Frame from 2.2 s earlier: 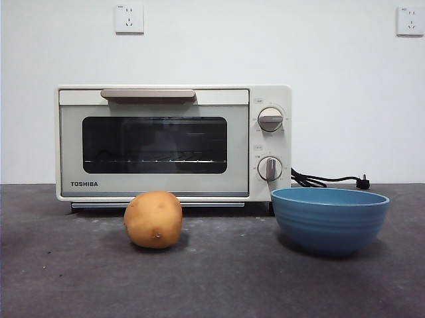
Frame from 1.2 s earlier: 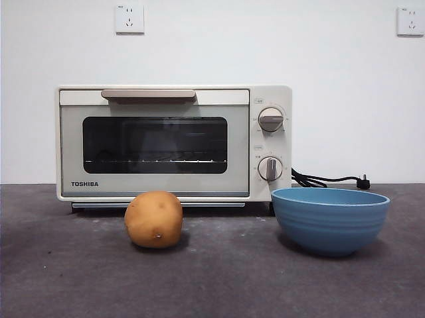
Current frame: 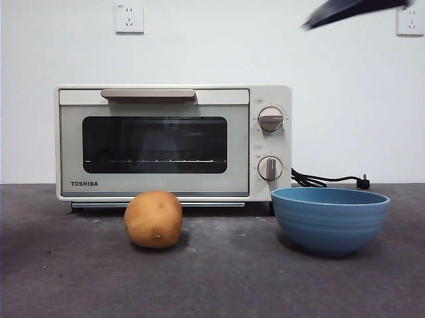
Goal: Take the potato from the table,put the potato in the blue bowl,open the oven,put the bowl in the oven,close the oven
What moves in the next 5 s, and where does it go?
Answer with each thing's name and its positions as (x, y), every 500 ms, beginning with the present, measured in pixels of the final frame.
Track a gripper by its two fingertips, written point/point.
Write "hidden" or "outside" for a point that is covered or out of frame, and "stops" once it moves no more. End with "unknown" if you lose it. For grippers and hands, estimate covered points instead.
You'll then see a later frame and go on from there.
orange-brown potato: (153, 220) (153, 220) (153, 220) (161, 195) (289, 79) (323, 187) (320, 210) (321, 217) stops
left gripper: outside outside outside outside outside outside outside outside (85, 30)/(88, 26) (115, 63)/(118, 60) (129, 86)/(133, 83)
right gripper: (279, 0)/(304, 28) (149, 66)/(218, 105) (120, 208)/(195, 210) (133, 201)/(188, 198) (262, 85)/(317, 79) (294, 196)/(348, 189) (291, 217)/(341, 210) (305, 128)/(361, 136) (360, 40)/(411, 53) (394, 13)/(424, 27) (399, 11)/(424, 25)

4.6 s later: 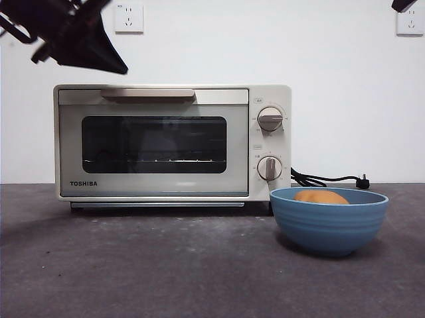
orange-brown potato: (321, 219) (321, 219) (321, 219) (321, 219) (321, 219) (321, 219) (321, 219) (327, 215) (267, 144) (212, 104) (187, 124)
blue bowl: (330, 221) (330, 221) (330, 221) (330, 221) (330, 221) (330, 221) (330, 221) (336, 219) (274, 149) (215, 110) (186, 128)
oven door with glass window: (154, 142) (154, 142) (153, 143) (140, 165) (138, 199) (138, 208) stops
left gripper: (124, 73)/(127, 70) (130, 89)/(134, 87) (131, 91)/(135, 89) (105, 162)/(110, 158) (99, 96)/(105, 92) outside outside outside outside outside outside
right gripper: (398, 11)/(424, 25) (399, 11)/(424, 25) (400, 13)/(424, 26) (403, 16)/(424, 30) (388, 72)/(424, 83) (370, 156)/(424, 166) (365, 208)/(401, 218) (380, 214)/(389, 212) (316, 148)/(325, 150) (255, 112)/(262, 115) (222, 131)/(227, 133)

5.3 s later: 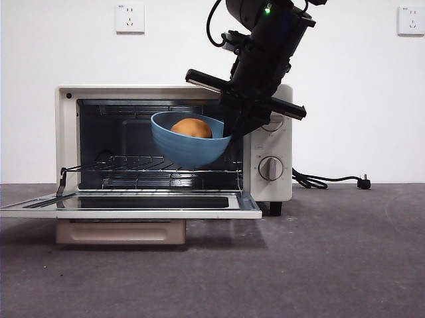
oven door with glass window: (138, 208) (138, 208) (138, 208) (138, 208) (138, 208) (140, 194) (148, 144) (155, 142) stops
left gripper: outside outside (10, 44)/(15, 41) (6, 138)/(10, 134) (16, 218)/(20, 215) (26, 213)/(30, 209) (53, 144)/(56, 140) (62, 107)/(65, 103) (35, 59)/(38, 56) (0, 40)/(3, 37) outside
right gripper: (224, 142)/(229, 144) (218, 129)/(241, 137) (259, 40)/(288, 53) outside outside outside outside outside outside outside outside

